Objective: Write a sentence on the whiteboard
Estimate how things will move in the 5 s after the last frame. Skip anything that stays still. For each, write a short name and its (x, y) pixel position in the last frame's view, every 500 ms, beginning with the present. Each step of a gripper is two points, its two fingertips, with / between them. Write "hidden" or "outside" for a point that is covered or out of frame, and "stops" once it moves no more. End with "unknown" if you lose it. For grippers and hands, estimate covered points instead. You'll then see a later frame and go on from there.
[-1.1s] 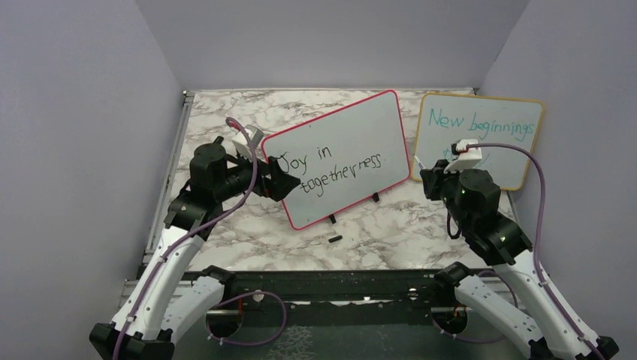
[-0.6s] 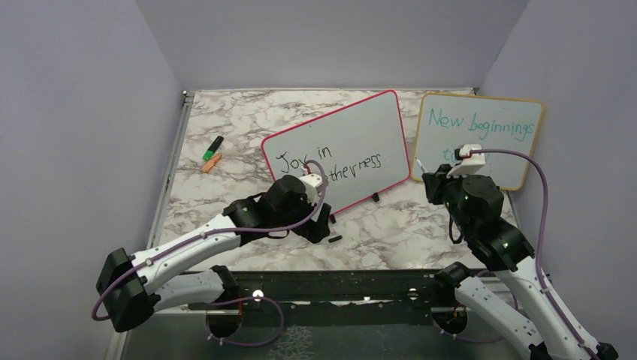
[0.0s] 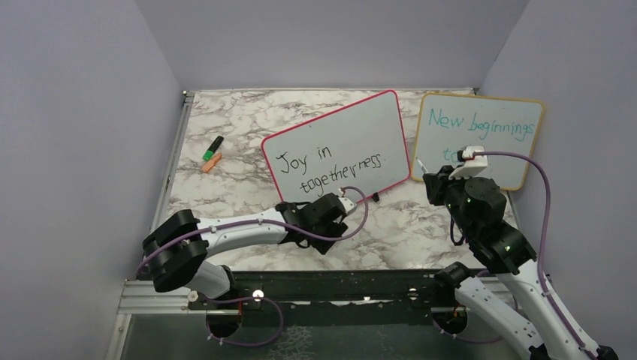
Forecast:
white marker pen: (429, 176) (430, 175) (430, 175) (430, 176) (425, 178) (397, 187) (375, 197) (366, 205) stops
robot's left gripper: (318, 234)/(330, 246) (331, 234)/(336, 241) (332, 240)/(335, 245) (332, 241)/(333, 243) (328, 224)/(329, 226) (323, 206)/(324, 209) (323, 200)/(324, 203) (330, 201)/(329, 204) (332, 203)/(332, 206) stops
robot's right gripper: (427, 173)/(430, 173) (429, 173)/(432, 173) (429, 173)/(433, 173) (430, 173)/(433, 173) (424, 176)/(427, 175) (396, 183)/(398, 182) (377, 199)/(378, 197) (371, 206)/(372, 203) stops

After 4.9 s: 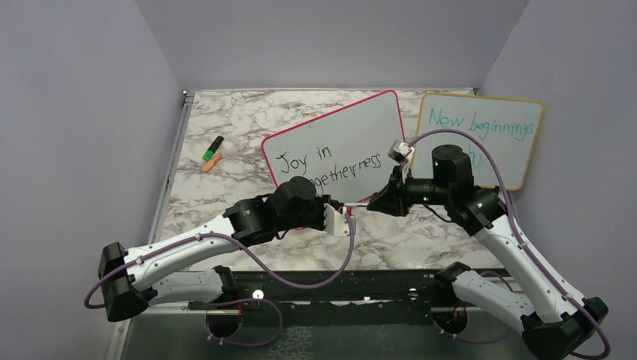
white marker pen: (361, 205) (366, 202) (370, 200) (370, 200) hidden hidden (362, 224) (364, 234) stops
black marker cap: (338, 204) hidden hidden hidden hidden hidden (342, 226) (344, 234) (347, 227) (353, 220) (353, 220)
robot's left gripper: (334, 205)/(334, 207) (338, 207)/(338, 210) (342, 209)/(342, 212) (340, 213)/(340, 216) (346, 209)/(346, 212) (363, 193)/(364, 198) (315, 167)/(330, 191) (280, 146)/(309, 166) (248, 140)/(281, 150) (226, 149)/(260, 154) (188, 177)/(222, 174)
robot's right gripper: (368, 205)/(368, 203) (365, 205)/(366, 203) (364, 206)/(365, 204) (360, 209)/(361, 208) (354, 208)/(355, 207) (351, 214)/(353, 213) (356, 220)/(358, 218) (360, 234)/(361, 233) (360, 235)/(365, 233) (366, 210)/(389, 203) (435, 171)/(468, 175)

